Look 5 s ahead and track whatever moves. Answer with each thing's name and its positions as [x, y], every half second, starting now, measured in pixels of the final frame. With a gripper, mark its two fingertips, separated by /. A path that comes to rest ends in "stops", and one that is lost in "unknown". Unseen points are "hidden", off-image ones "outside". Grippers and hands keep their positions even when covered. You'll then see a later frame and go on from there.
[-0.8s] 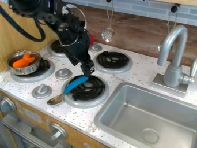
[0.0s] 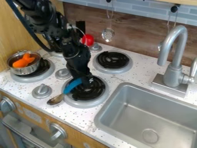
spoon with blue handle: [68, 90] [68, 89] [68, 89] [67, 89] [66, 89] [83, 82] [101, 76] [113, 74] [123, 76] [127, 79] [127, 80]
black robot gripper: [73, 78]/[87, 87] [69, 82]/[81, 90] [64, 82]/[77, 91] [68, 84]/[76, 90] [71, 85]/[75, 90] [87, 78]/[91, 83] [104, 72]/[107, 76] [116, 70]/[120, 75] [126, 72]/[130, 77] [130, 75]/[134, 80] [129, 77]/[135, 82]

